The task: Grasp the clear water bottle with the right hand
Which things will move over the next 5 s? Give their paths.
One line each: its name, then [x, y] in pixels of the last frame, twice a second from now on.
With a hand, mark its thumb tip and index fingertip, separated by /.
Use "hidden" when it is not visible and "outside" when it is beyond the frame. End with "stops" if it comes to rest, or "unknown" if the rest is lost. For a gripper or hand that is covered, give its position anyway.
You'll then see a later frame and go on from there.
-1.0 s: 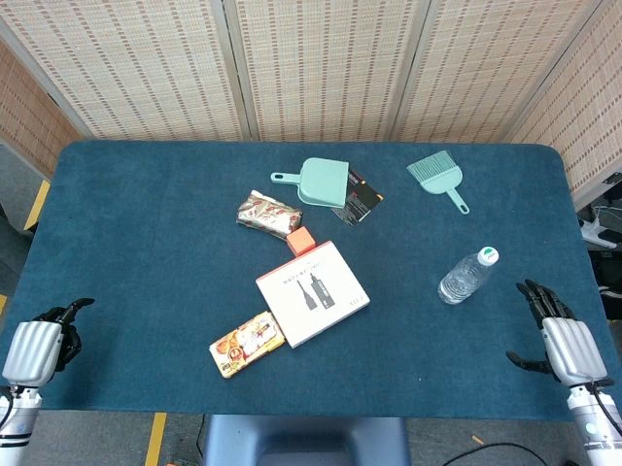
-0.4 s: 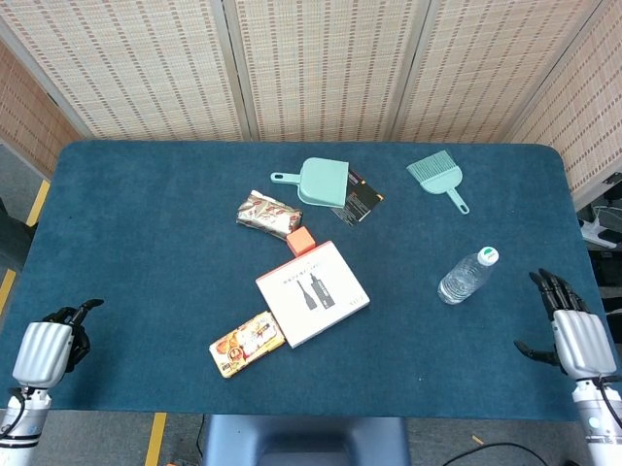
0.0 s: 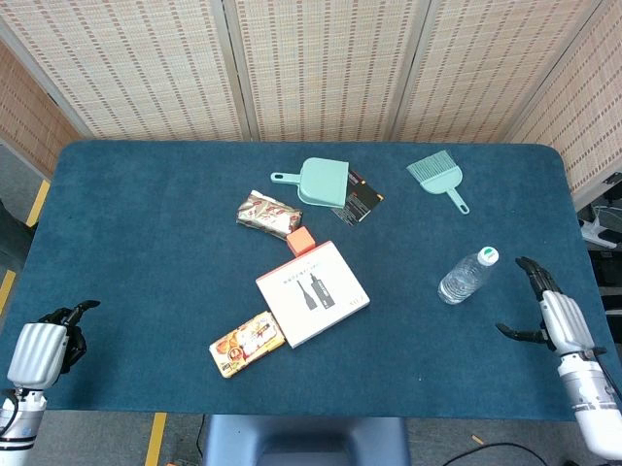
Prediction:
clear water bottle: [466, 277] [466, 277] [463, 277] [481, 260] [472, 260] [471, 261] [479, 260] [473, 267] [457, 271] [455, 264] [471, 261]
left robot hand: [83, 348]/[100, 303] [83, 351]/[100, 310] [84, 352]/[102, 311] [85, 354]/[104, 313] stops
right robot hand: [496, 325]/[516, 259] [465, 294]/[482, 236] [444, 287]/[457, 239] [460, 268]/[470, 240] [451, 267]/[460, 242] [456, 261]/[456, 243] [462, 265]/[468, 241] [454, 277]/[462, 247] [437, 279]/[444, 253] [436, 271]/[442, 246] [451, 268]/[459, 244]

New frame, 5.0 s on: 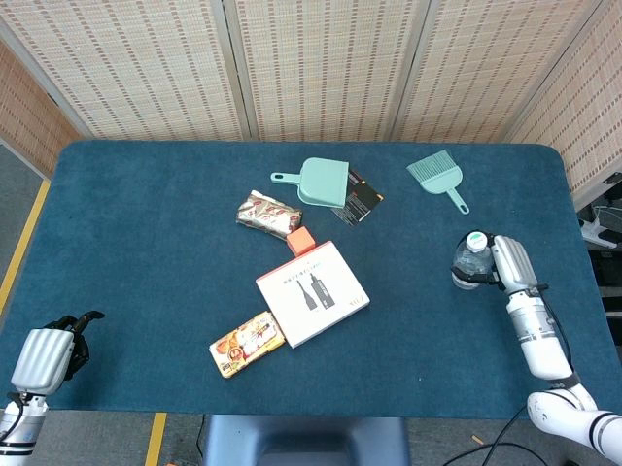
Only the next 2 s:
clear water bottle: [471, 261] [457, 254] [486, 258] [482, 266] [482, 269]
right robot hand: [451, 268]/[459, 244] [434, 265]/[439, 239] [467, 263]/[475, 242] [464, 273]/[470, 244] [477, 290]/[485, 235]

